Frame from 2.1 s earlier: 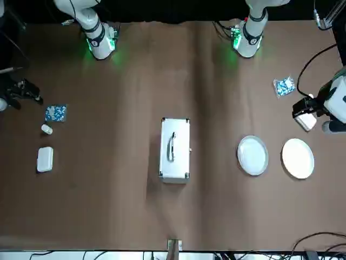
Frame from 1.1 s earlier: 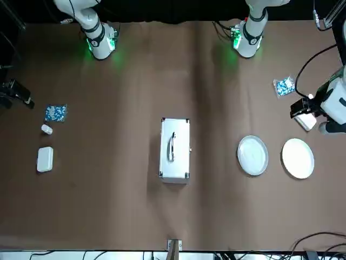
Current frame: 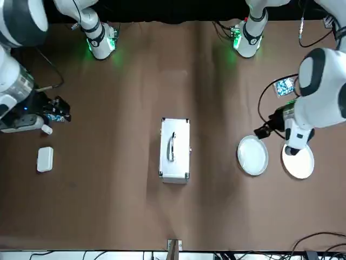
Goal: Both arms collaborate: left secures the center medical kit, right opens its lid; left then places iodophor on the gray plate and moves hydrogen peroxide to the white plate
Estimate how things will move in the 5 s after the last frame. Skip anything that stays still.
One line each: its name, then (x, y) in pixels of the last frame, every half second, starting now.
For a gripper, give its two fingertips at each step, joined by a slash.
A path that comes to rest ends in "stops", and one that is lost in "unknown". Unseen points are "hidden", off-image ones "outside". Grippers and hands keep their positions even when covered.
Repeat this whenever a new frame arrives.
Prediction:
left gripper: (71, 116)/(69, 121) (83, 119)/(81, 124) (105, 118)/(102, 123) (129, 119)/(127, 124) (150, 128)/(148, 133) (166, 136)/(163, 141) (175, 139)/(172, 143) (175, 139)/(172, 143) (176, 141)/(172, 144) stops
right gripper: (255, 132)/(258, 139) (239, 143)/(246, 150) (223, 149)/(230, 155) (208, 155)/(214, 161) (199, 158)/(204, 164) (194, 158)/(198, 164) (192, 156)/(196, 162) (190, 153)/(194, 160) (190, 151)/(193, 159) (190, 150)/(192, 157) (190, 150)/(191, 155)

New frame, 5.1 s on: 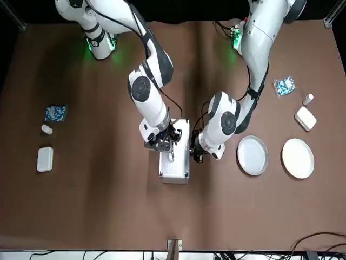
silver medical kit lid with handle: (175, 148) (175, 148) (175, 148) (174, 148) (172, 147) (168, 144) (163, 142) (154, 141) (152, 141) (150, 141) (148, 141)
left gripper: (178, 143)/(170, 145) (176, 143)/(171, 145) (175, 144)/(172, 145) (174, 144)/(172, 145) (171, 140)/(169, 141) (164, 138)/(162, 139) (157, 135)/(155, 138) (147, 135)/(146, 139) (145, 135)/(145, 138) (142, 135)/(142, 139) (139, 136)/(139, 141)
right gripper: (190, 150)/(191, 155) (190, 150)/(191, 155) (190, 150)/(191, 155) (190, 150)/(191, 155) (190, 150)/(191, 155) (190, 150)/(191, 155) (190, 150)/(191, 155) (190, 150)/(191, 155) (190, 150)/(191, 155) (192, 148)/(194, 157) (195, 146)/(197, 159)

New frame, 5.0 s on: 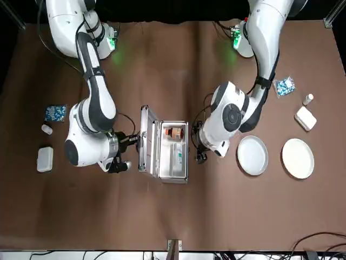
left gripper: (139, 136)/(139, 141) (135, 137)/(135, 142) (131, 139)/(131, 142) (106, 139)/(106, 143) (79, 138)/(79, 142) (55, 127)/(55, 132) (52, 119)/(51, 123) (47, 111)/(45, 116) (43, 109)/(41, 113) (39, 107)/(37, 111) (39, 107)/(37, 112)
right gripper: (195, 146)/(197, 159) (185, 137)/(186, 148) (174, 128)/(175, 138) (172, 130)/(171, 141) (171, 128)/(170, 139) (171, 128)/(170, 137) (170, 127)/(169, 137) (171, 128)/(170, 137) (173, 129)/(172, 139) stops

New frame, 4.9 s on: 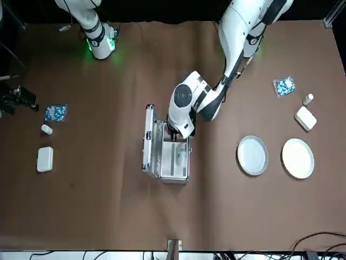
brown iodophor bottle with orange cap: (175, 133) hidden hidden hidden hidden (196, 152) (212, 154) (232, 151) (244, 149) (255, 148) (261, 152)
right gripper: (174, 129)/(174, 140) (172, 130)/(172, 141) (171, 130)/(171, 139) (179, 136)/(178, 146) (186, 142)/(186, 152) (195, 147)/(195, 158) (211, 148)/(211, 160) (231, 144)/(231, 157) (244, 142)/(244, 155) (254, 141)/(254, 154) (260, 145)/(260, 157)

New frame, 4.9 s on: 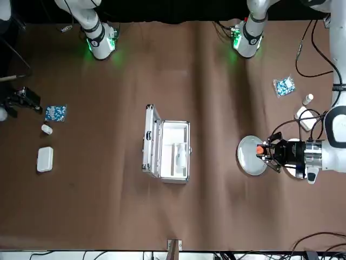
brown iodophor bottle with orange cap: (260, 152) (263, 154) (260, 154) (256, 152) (252, 151) (253, 153) (253, 153) (253, 153) hidden (253, 153) (253, 153)
left gripper: (42, 109)/(40, 114) (44, 110)/(42, 115) (47, 112)/(44, 116) (49, 113)/(47, 118) (51, 115)/(49, 119) (53, 114)/(50, 119) (55, 114)/(52, 119) (55, 114)/(53, 118) (54, 114)/(52, 118) (53, 112)/(51, 116) (53, 111)/(51, 115)
right gripper: (259, 145)/(259, 157) (262, 146)/(261, 157) (260, 145)/(259, 157) (257, 145)/(255, 155) (255, 143)/(252, 155) (260, 141)/(260, 160) (265, 135)/(262, 156) (235, 145)/(239, 153) (214, 141)/(217, 147) (203, 143)/(205, 149) (191, 141)/(193, 147)

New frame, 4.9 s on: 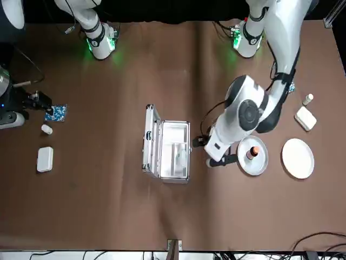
right gripper: (192, 141)/(194, 147) (179, 140)/(183, 145) (177, 144)/(185, 148) (176, 149)/(187, 151) (176, 151)/(187, 153) (176, 153)/(187, 154) stops

